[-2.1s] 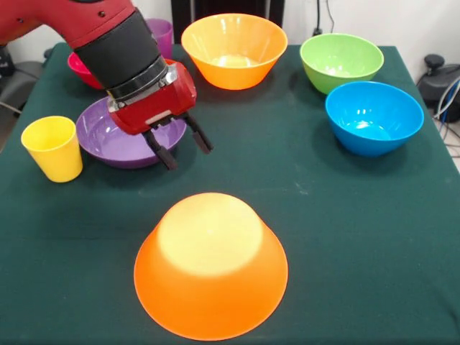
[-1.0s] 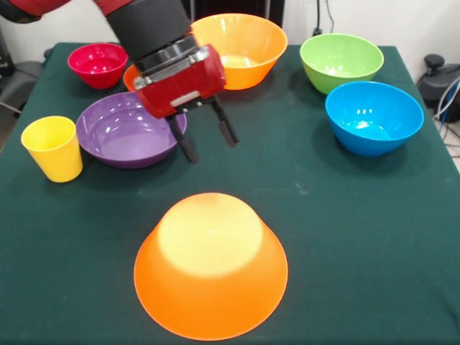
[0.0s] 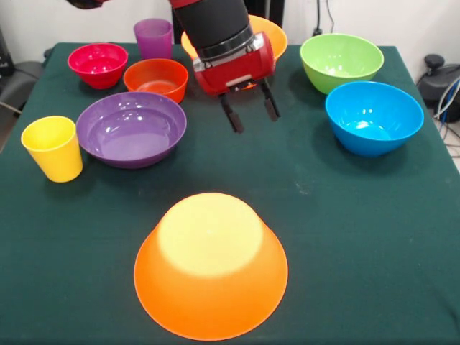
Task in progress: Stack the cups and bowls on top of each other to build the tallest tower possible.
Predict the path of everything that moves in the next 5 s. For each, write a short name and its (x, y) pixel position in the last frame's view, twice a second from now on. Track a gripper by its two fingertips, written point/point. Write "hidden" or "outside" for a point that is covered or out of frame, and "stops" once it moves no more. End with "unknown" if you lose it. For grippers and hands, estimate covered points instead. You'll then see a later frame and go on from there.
gripper: (274, 117)/(247, 127) (264, 95)/(239, 104) (269, 86)/(245, 95) (257, 86)/(234, 94) (236, 74)/(214, 81) (217, 56)/(197, 63) (230, 56)/(211, 65) (244, 63)/(223, 73) (294, 69)/(268, 78) (344, 74)/(318, 82) (346, 93)/(322, 98)

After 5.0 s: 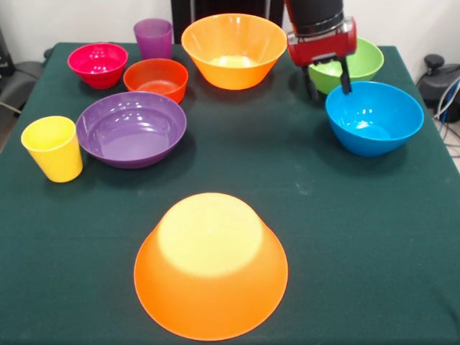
blue bowl: (374, 118) (357, 111) (337, 104) (337, 104) (343, 104) (346, 109) (350, 112) (350, 112) (352, 111) (367, 111) (369, 112)
gripper: (347, 92)/(322, 97) (316, 104)/(293, 106) (302, 117)/(280, 118) (301, 118)/(279, 119) (294, 121)/(271, 121) (305, 122)/(280, 123) (327, 121)/(302, 122) (340, 116)/(314, 117) (336, 117)/(312, 119) (329, 117)/(322, 118) (328, 116)/(328, 116)

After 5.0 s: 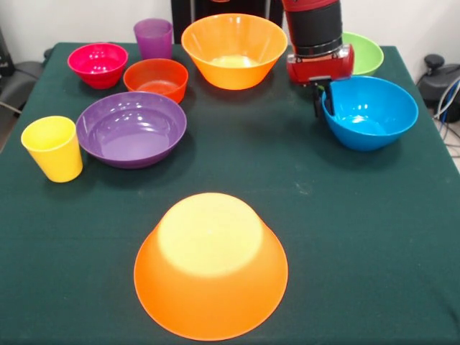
blue bowl: (369, 112) (370, 113) (355, 113) (308, 129) (260, 168) (236, 210) (225, 225) (207, 214) (200, 207) (211, 200) (245, 195)
gripper: (328, 116)/(328, 116) (328, 112)/(328, 112) (305, 106)/(305, 106) (253, 120)/(253, 120) (200, 159)/(200, 159) (184, 206)/(184, 206) (183, 216)/(183, 216) (165, 206)/(165, 206) (149, 200)/(149, 200) (166, 193)/(166, 193) (195, 191)/(195, 191)

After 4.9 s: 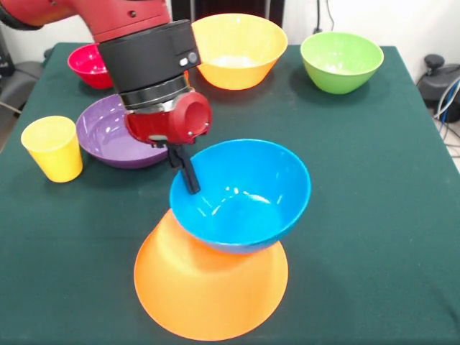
blue bowl: (240, 196) (264, 192) (251, 188) (241, 186) (238, 190) (214, 201) (211, 202) (211, 208) (212, 224) stops
gripper: (191, 191)/(191, 191) (210, 189)/(210, 189) (192, 182)/(192, 182) (184, 180)/(184, 180) (182, 184)/(182, 184) (159, 193)/(159, 193) (155, 193)/(155, 193) (155, 193)/(155, 193) (168, 195)/(143, 192) stops

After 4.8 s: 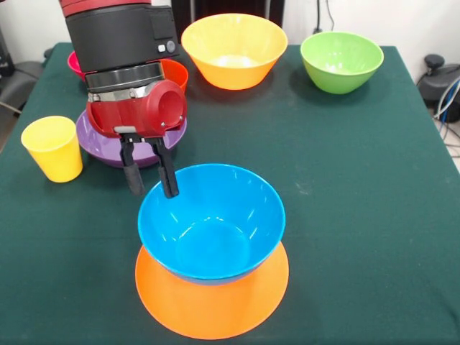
gripper: (168, 194)/(142, 192) (166, 191)/(140, 189) (175, 176)/(148, 175) (190, 127)/(164, 128) (184, 91)/(160, 93) (206, 63)/(183, 68) (250, 44)/(226, 51) (270, 55)/(245, 60) (281, 56)/(257, 58) (283, 40)/(261, 39) (280, 55)/(259, 52)

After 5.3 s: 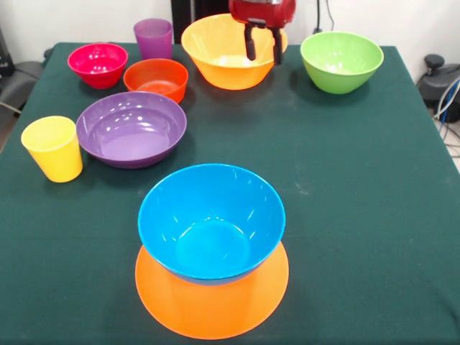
large orange bowl: (234, 50) (234, 50) (234, 50) (234, 50) (234, 50) (229, 50) (225, 52) (225, 60) (231, 70) (237, 77) (238, 78)
gripper: (276, 63)/(256, 59) (261, 67)/(244, 61) (256, 69)/(240, 62) (251, 71)/(235, 64) (253, 81)/(237, 74) (253, 85)/(239, 79) (250, 82)/(243, 79) (247, 81)/(242, 78) (261, 89)/(259, 88) (267, 105)/(265, 104) (267, 107)/(264, 106)

